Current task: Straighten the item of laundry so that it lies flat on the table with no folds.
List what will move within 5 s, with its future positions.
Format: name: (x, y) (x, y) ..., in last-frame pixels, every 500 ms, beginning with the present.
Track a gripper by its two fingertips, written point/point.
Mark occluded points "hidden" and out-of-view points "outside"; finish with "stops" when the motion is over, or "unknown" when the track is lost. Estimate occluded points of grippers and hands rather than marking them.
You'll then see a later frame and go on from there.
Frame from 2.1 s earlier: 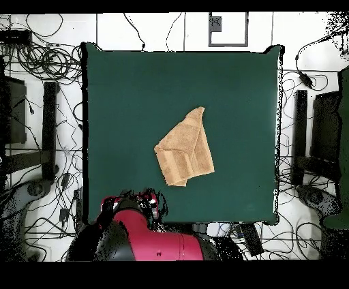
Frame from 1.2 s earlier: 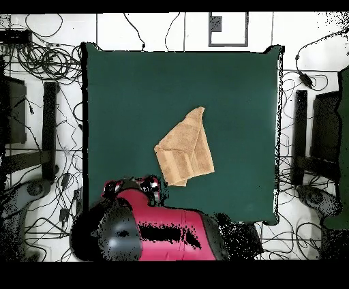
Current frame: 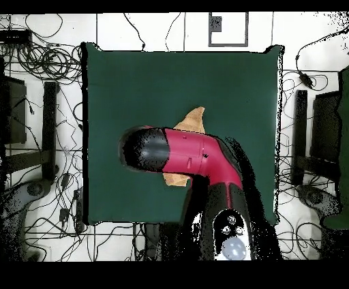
gripper: (154, 136)/(167, 136) (178, 124)/(190, 125) (186, 123)/(197, 125) (180, 129)/(191, 130) (169, 130)/(181, 130) (173, 129)/(184, 130) (166, 130)/(177, 130) (151, 130)/(163, 129) (152, 128)/(164, 127) (152, 128)/(163, 128) (151, 139)/(163, 138)

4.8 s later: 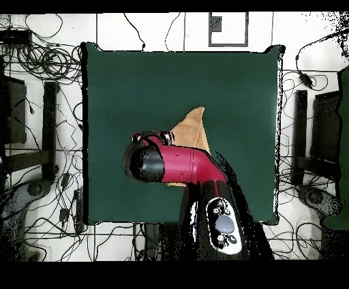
gripper: (151, 134)/(163, 133) (151, 140)/(163, 140) (151, 140)/(163, 140) (154, 136)/(166, 135) (162, 129)/(174, 129) (168, 125)/(181, 125) (171, 128)/(183, 128) (174, 135)/(186, 136) (173, 145)/(184, 145) (173, 156)/(185, 156) (173, 165)/(184, 164)

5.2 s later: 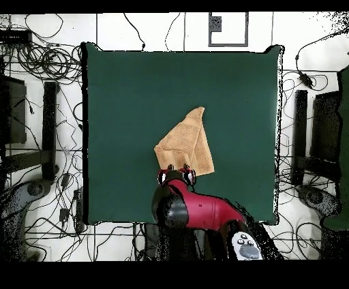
gripper: (173, 166)/(184, 165) (170, 168)/(181, 168) (170, 171)/(181, 171) (171, 169)/(181, 169) (171, 168)/(181, 167) (172, 169)/(183, 168) (172, 170)/(182, 169) (173, 169)/(183, 168) (173, 168)/(183, 168) (179, 168)/(189, 168) (193, 167)/(203, 167)

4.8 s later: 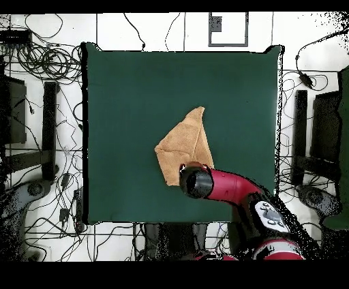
gripper: (189, 167)/(199, 168) (195, 167)/(205, 167) (195, 166)/(205, 167) (190, 165)/(201, 165) (188, 165)/(199, 165) (188, 166)/(198, 165) (182, 169)/(192, 168) stops

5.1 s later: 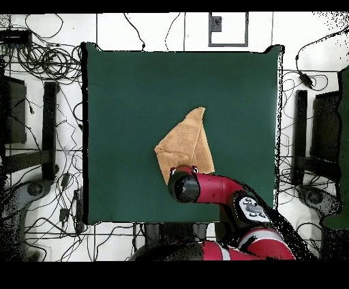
gripper: (180, 169)/(190, 169) (180, 169)/(190, 169) (180, 169)/(190, 169) (180, 169)/(190, 169) (180, 169)/(190, 169) (181, 169)/(191, 169) (181, 169)/(191, 169) (181, 170)/(191, 169) (185, 170)/(195, 170) stops

